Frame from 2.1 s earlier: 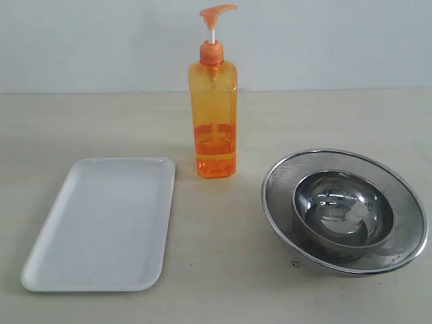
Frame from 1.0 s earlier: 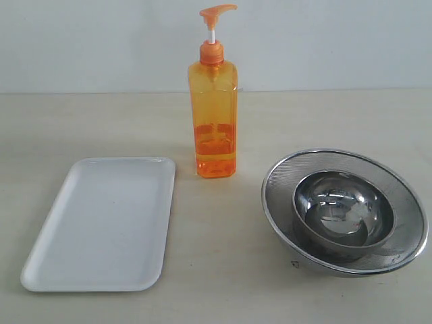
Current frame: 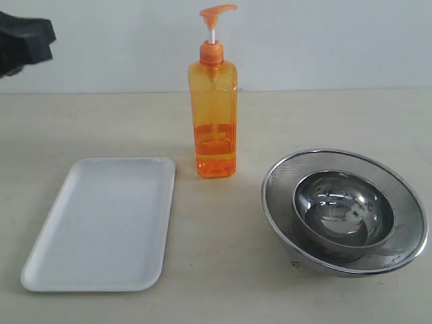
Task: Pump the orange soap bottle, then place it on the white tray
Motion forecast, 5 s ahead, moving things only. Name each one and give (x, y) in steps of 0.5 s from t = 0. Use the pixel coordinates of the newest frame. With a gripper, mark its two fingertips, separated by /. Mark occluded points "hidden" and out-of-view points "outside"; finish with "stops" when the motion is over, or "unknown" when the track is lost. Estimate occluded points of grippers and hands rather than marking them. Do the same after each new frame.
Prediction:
robot's left gripper: (49, 31)/(52, 31) (91, 93)/(94, 94) (100, 139)/(103, 140) (168, 162)/(171, 163) (199, 115)/(236, 126) (210, 113)/(260, 124) (201, 106)/(251, 117) (190, 109)/(240, 115) (193, 117)/(253, 126) (184, 114)/(245, 122) (190, 97)/(251, 103)

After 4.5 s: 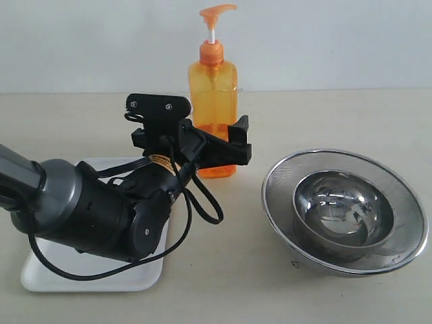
orange soap pump bottle: (213, 108) (214, 107) (215, 107) (217, 107) (219, 106) (221, 106) (204, 110) (202, 144) (214, 156) (222, 156) (226, 158)
robot's left gripper: (184, 114)/(245, 122) (190, 97)/(251, 103) (186, 94)/(244, 102) (198, 87)/(255, 96) (200, 83)/(256, 91) (204, 86)/(243, 92) (194, 90)/(234, 98) (180, 113)/(225, 123) (192, 123)/(236, 145) (206, 120)/(248, 144) (209, 123)/(250, 151)

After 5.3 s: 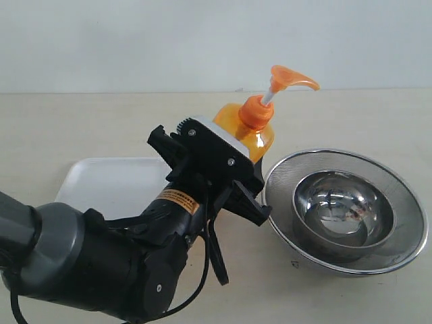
robot's left gripper: (216, 125)/(256, 154) (226, 128)/(264, 160) stops
robot's right gripper: outside (423, 57)/(423, 57) (346, 67)/(346, 67) (335, 77)/(335, 77) (329, 83)/(329, 83) (324, 76)/(324, 76) (312, 99)/(312, 99) (332, 73)/(332, 73) (329, 116)/(329, 116) (291, 125)/(291, 125) (299, 123)/(299, 123)

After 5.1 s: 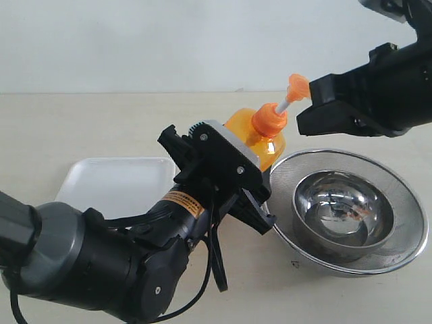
robot's left gripper: (228, 129)/(265, 162) (230, 130)/(265, 165) (230, 130)/(265, 166) (230, 131)/(265, 166) (230, 131)/(265, 166) (230, 131)/(265, 166) (235, 132)/(268, 169) (236, 134)/(268, 172) (233, 133)/(265, 170) (237, 131)/(270, 168) (232, 129)/(265, 165)
robot's right gripper: (300, 122)/(300, 122) (329, 14)/(329, 14) (305, 71)/(305, 71) (313, 105)/(313, 105) (322, 120)/(322, 120) (320, 121)/(320, 121) (327, 68)/(327, 68) (329, 95)/(329, 95) (317, 101)/(317, 101) (308, 105)/(308, 105) (299, 106)/(299, 106)

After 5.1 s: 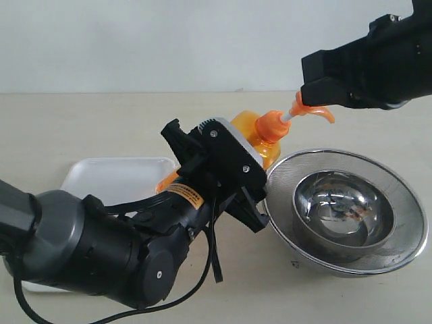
orange soap pump bottle: (231, 155) (241, 158) (249, 160) (245, 158) (240, 156) (243, 158) (246, 158) (248, 157) stops
robot's left gripper: (232, 129)/(265, 165) (247, 132)/(281, 170) (249, 132)/(282, 171) (247, 132)/(281, 170) (242, 130)/(276, 167) (239, 129)/(272, 166) (252, 131)/(286, 169) (240, 126)/(278, 159) (236, 124)/(277, 153) stops
robot's right gripper: (299, 101)/(299, 101) (320, 81)/(320, 81) (326, 85)/(326, 85) (322, 99)/(322, 99) (314, 105)/(314, 105) (311, 108)/(311, 108) (360, 71)/(360, 71) outside outside (426, 179)/(426, 179) (418, 245)/(418, 245)

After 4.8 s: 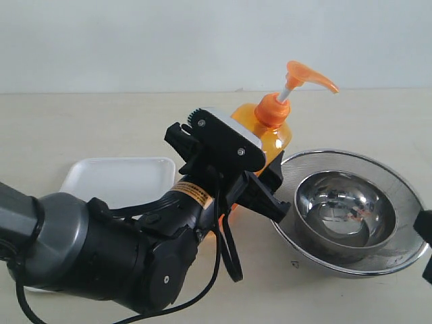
orange soap pump bottle: (248, 154) (248, 153) (247, 152) (229, 141) (197, 125) (140, 133) (84, 141) (75, 145) (80, 139) (86, 146) (87, 150)
robot's left gripper: (235, 124)/(277, 153) (235, 124)/(277, 152) (235, 124)/(277, 152) (209, 117)/(253, 137) (177, 91)/(228, 105) (100, 75)/(159, 86) (57, 104)/(116, 110) (40, 111)/(95, 112) (53, 111)/(105, 111) (58, 120)/(107, 119) (62, 126)/(110, 125)
robot's right gripper: (419, 221)/(420, 221) (429, 231)/(429, 232) outside outside outside outside outside stops

